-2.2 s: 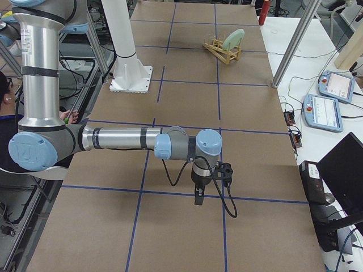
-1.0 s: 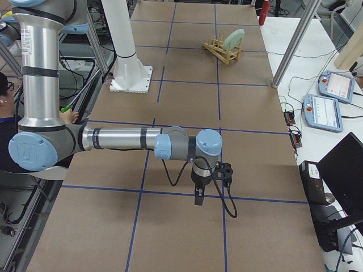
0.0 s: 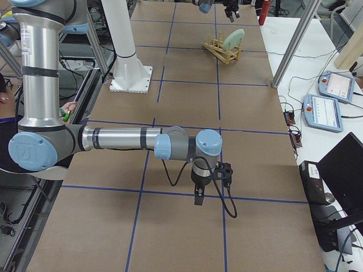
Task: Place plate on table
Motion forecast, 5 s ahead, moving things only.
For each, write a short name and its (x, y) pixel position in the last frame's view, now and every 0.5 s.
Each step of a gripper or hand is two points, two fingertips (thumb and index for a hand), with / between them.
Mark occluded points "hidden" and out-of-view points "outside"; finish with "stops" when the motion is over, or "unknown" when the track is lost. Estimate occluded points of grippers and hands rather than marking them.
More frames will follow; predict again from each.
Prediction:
pale green plate: (233, 40) (233, 40) (233, 40) (233, 40) (233, 40) (232, 39) (232, 37) (234, 29) (235, 21) (228, 17) (217, 21)
right gripper: (233, 22)/(238, 17) (232, 26)/(238, 22) (232, 30)/(237, 27) (232, 33)/(237, 31) (234, 33)/(235, 32) (234, 32)/(235, 31) (234, 29)/(236, 29) (236, 20)/(237, 19) (237, 10)/(239, 9) (230, 7)/(232, 6) (220, 13)/(221, 12)
human hand: (73, 105)/(77, 103) (72, 108)/(77, 108) (72, 112)/(77, 113) (71, 114)/(77, 117) (71, 116)/(78, 119) (70, 118)/(76, 120) (69, 119)/(75, 121) stops

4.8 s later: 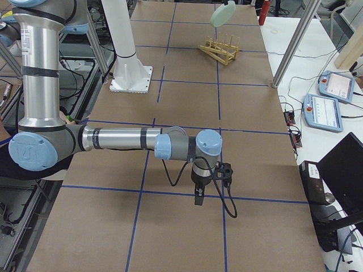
pale green plate: (223, 14) (207, 34) (205, 44) (205, 53) (203, 59) (202, 64) stops
right gripper: (226, 5)/(227, 3) (208, 30)/(209, 29) (201, 45)/(203, 43) (196, 59)/(197, 57) (192, 61)/(193, 59) (188, 63)/(189, 60) outside outside outside outside outside

